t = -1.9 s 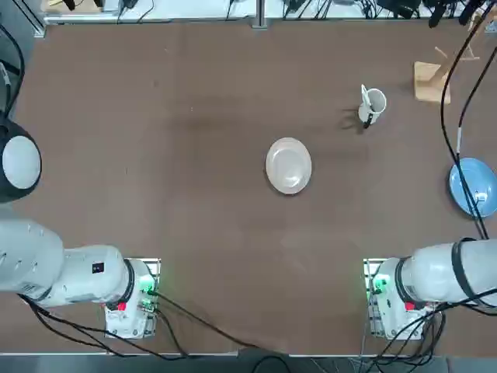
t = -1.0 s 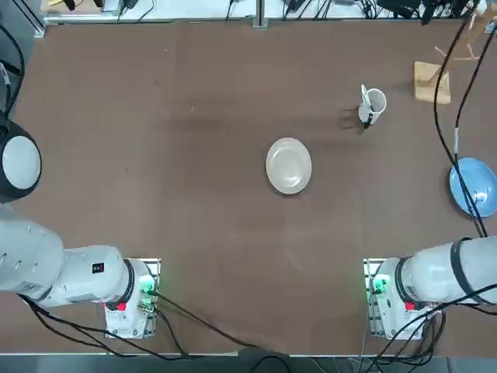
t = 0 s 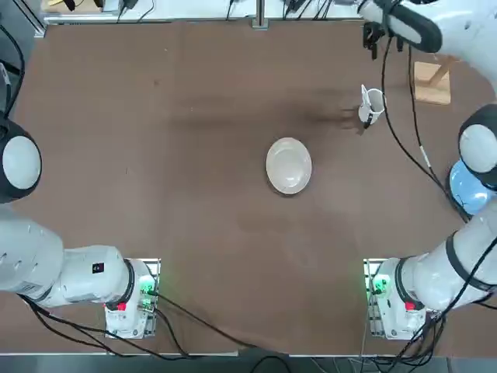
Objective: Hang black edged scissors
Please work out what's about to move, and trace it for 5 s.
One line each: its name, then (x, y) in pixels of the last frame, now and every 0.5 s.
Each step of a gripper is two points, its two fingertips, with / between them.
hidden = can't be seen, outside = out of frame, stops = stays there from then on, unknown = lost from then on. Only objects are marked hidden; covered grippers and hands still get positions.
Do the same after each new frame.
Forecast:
white-handled scissors with black blades: (367, 100) (367, 100) (367, 100) (367, 100) (367, 100) (367, 100) (367, 100) (368, 99) (371, 93) (375, 80) (395, 65)
right gripper: (374, 59)/(400, 51) (357, 81)/(382, 73) (351, 96)/(373, 87) (354, 99)/(373, 91) (357, 99)/(371, 93) (359, 99)/(369, 95) (361, 97)/(367, 94) (362, 93)/(367, 91) (365, 85)/(370, 83) (370, 72)/(376, 70) (394, 56)/(399, 56)

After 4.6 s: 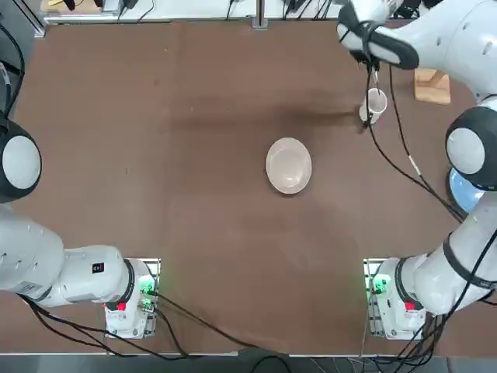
white-handled scissors with black blades: (377, 76) (401, 61) (426, 47) (450, 32) (447, 18) (447, 13) (451, 15) (456, 19) (460, 25) (462, 32) (464, 36)
right gripper: (372, 68)/(377, 67) (401, 52)/(406, 52) (430, 36)/(435, 37) (459, 19)/(464, 22) (461, 8)/(466, 11) (463, 4)/(468, 7) (467, 5)/(471, 8) (470, 8)/(474, 11) (473, 12)/(478, 15) (475, 18)/(480, 22) (475, 18)/(484, 28)

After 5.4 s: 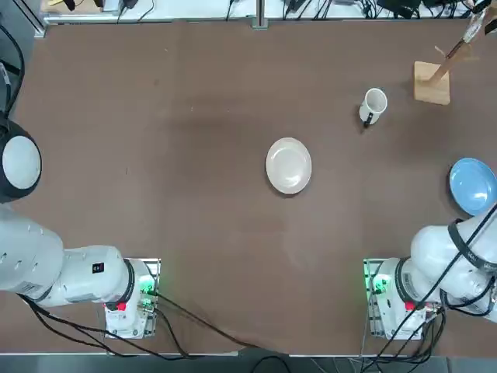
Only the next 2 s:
right gripper: (473, 12)/(485, 33) (481, 10)/(495, 21) (475, 12)/(493, 20) (468, 15)/(490, 18) (461, 17)/(488, 17)

